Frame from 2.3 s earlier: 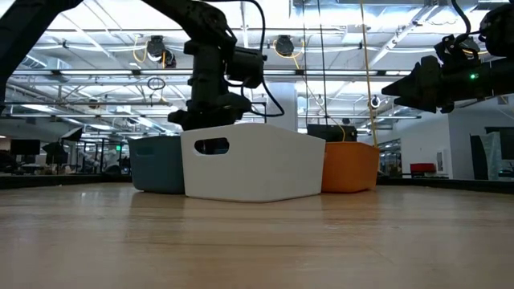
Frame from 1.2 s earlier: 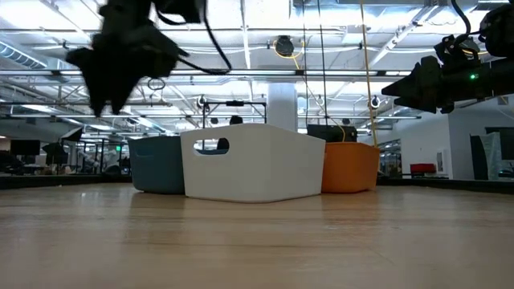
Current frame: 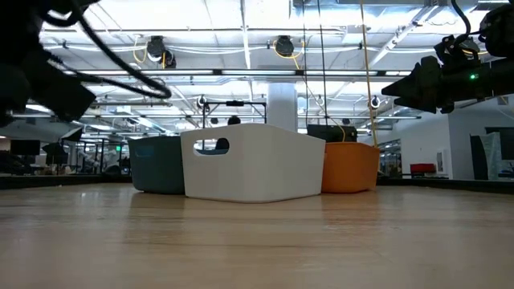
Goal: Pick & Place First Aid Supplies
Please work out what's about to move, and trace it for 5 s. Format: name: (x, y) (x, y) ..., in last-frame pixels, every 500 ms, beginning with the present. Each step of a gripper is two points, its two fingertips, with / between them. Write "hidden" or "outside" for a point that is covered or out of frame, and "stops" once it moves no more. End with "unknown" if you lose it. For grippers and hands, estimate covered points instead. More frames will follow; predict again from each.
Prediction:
white gauze packet: hidden hidden hidden hidden (134, 107) (184, 121) hidden hidden hidden hidden hidden
robot's left gripper: outside outside outside outside (134, 108)/(134, 108) (181, 130)/(181, 130) (193, 164)/(193, 164) (188, 161)/(206, 160) (185, 131)/(211, 128) (162, 116)/(195, 113) (48, 111)/(91, 107)

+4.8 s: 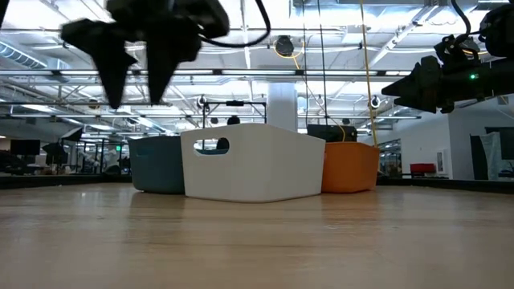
white gauze packet: hidden hidden hidden (1, 201) (3, 146) (66, 92) (154, 120) (163, 135) hidden hidden hidden
robot's left gripper: (113, 108)/(150, 104) outside outside outside outside (56, 93)/(56, 93) (150, 122)/(150, 121) (170, 145)/(170, 145) (191, 170)/(196, 170) (180, 152)/(201, 150) (173, 150)/(181, 149)

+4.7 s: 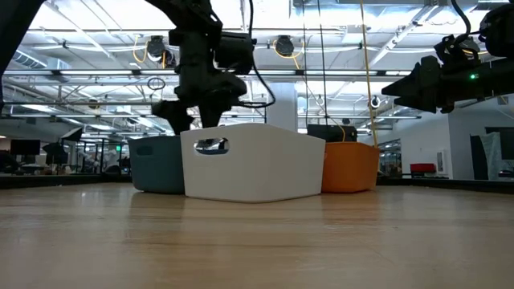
robot's left gripper: (184, 151)/(206, 144) (169, 149)/(172, 146) (165, 148)/(170, 142) (163, 146)/(167, 137) (158, 130)/(174, 127) (99, 111)/(122, 108) outside outside outside outside outside

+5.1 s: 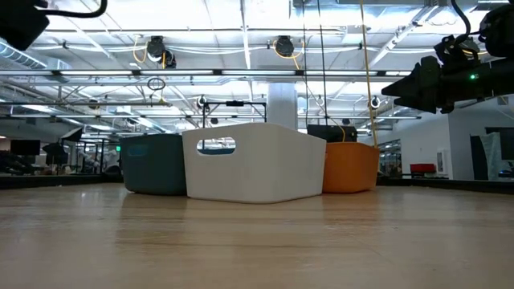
robot's left gripper: outside (54, 104)/(54, 104) (169, 114)/(169, 114) (181, 149)/(181, 149) (183, 155)/(196, 155) (176, 132)/(207, 128) (98, 133)/(131, 129) (5, 152)/(44, 151) outside outside outside

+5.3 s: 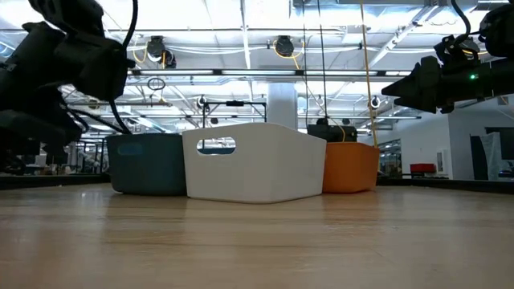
white wrapped bandage: hidden (16, 144) (79, 107) (160, 111) (177, 121) hidden hidden hidden hidden hidden hidden
robot's left gripper: outside (9, 129)/(9, 129) (84, 93)/(84, 93) (159, 97)/(159, 97) (180, 113)/(180, 113) (190, 144)/(190, 144) (184, 138)/(205, 138) (209, 109)/(223, 95) (157, 86)/(167, 66) (142, 89)/(143, 70) (137, 94)/(138, 76)

